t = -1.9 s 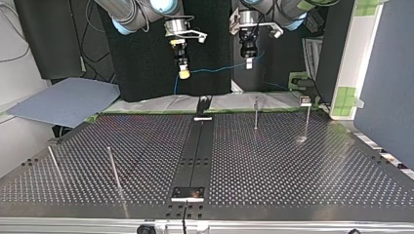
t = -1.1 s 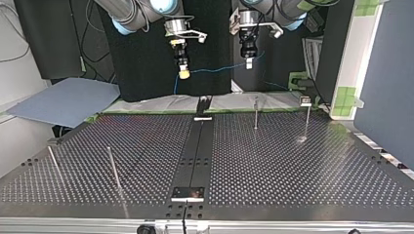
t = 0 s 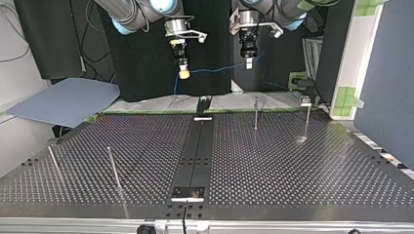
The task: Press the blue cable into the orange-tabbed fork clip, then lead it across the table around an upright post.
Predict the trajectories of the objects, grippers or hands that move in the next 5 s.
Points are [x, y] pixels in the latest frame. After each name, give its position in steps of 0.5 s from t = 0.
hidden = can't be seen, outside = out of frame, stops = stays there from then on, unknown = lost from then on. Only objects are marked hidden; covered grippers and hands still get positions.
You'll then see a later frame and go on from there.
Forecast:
blue cable: [212, 71] [212, 71] [212, 71] [212, 71] [213, 71] [216, 67] [217, 64] [216, 67] [215, 71] [221, 82] [227, 86]
robot's left gripper: [249, 68] [249, 68] [249, 68] [249, 68] [249, 68] [249, 68] [245, 69] [245, 66] [243, 75] [253, 82] [263, 79]
robot's right gripper: [185, 74] [185, 74] [185, 74] [185, 74] [185, 74] [193, 67] [193, 64] [193, 64] [188, 73] [189, 91] [197, 88]

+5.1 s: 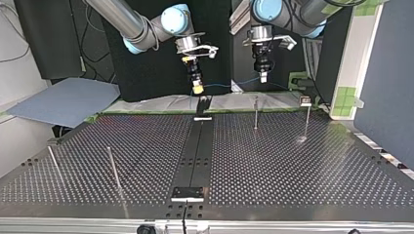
robot's left gripper: [264, 81] [270, 91] [271, 88] [267, 94] [272, 85] [265, 82] [261, 81] [264, 82] [266, 83] [270, 90] [271, 92]
robot's right gripper: [199, 89] [202, 86] [204, 86] [204, 83] [202, 82] [199, 88] [198, 95] stops

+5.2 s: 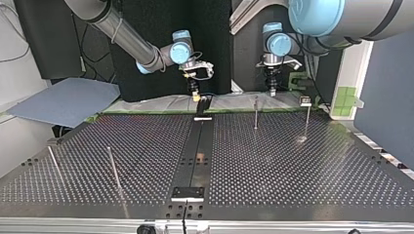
blue cable: [230, 94] [231, 97] [232, 99] [232, 102] [230, 105] [230, 107] [230, 109] [230, 110] stops
robot's left gripper: [273, 95] [275, 99] [273, 101] [271, 108] [271, 112] [271, 113] [273, 119] [273, 121] [278, 117] [273, 104] [267, 96]
robot's right gripper: [196, 97] [197, 97] [200, 99] [200, 100] [199, 106] [195, 111] [196, 115] stops

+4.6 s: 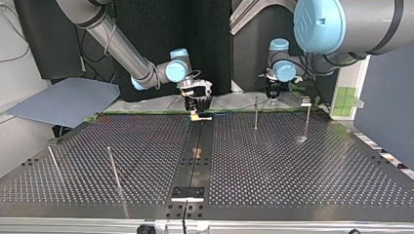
robot's left gripper: [272, 101] [266, 95] [267, 92] [264, 94] [264, 94] [264, 94] [263, 92] [254, 97] [244, 100] [237, 101] [243, 107]

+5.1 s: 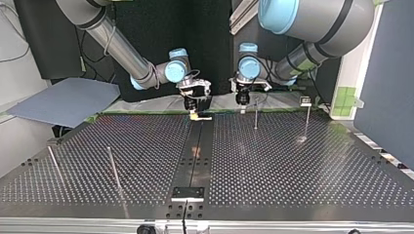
blue cable: [228, 112] [228, 112] [228, 112] [228, 112] [227, 114] [223, 119] [218, 128] [214, 138] [210, 152] [204, 161] [195, 169]
robot's left gripper: [242, 110] [242, 114] [244, 113] [244, 112] [243, 111] [242, 115] [242, 120] [244, 133] [246, 151] [247, 172] [245, 175]
robot's right gripper: [194, 115] [194, 114] [194, 114] [194, 114] [193, 115] [193, 122] [190, 131] [184, 140] [178, 149] [174, 160] [159, 170]

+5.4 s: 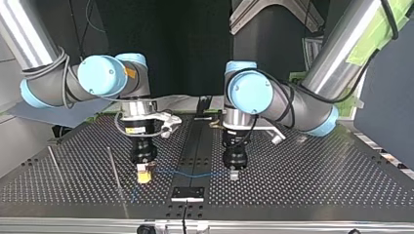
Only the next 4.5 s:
blue cable: [187, 175] [171, 180] [153, 185] [136, 188] [121, 191] [114, 189] [104, 186] [98, 182] [103, 178] [112, 175]
robot's left gripper: [234, 179] [220, 185] [204, 189] [184, 189] [163, 181] [150, 172] [141, 173] [140, 178] [145, 180] [157, 173]
robot's right gripper: [146, 174] [131, 177] [110, 181] [93, 182] [80, 181] [80, 174] [63, 173] [54, 172] [62, 168] [77, 163]

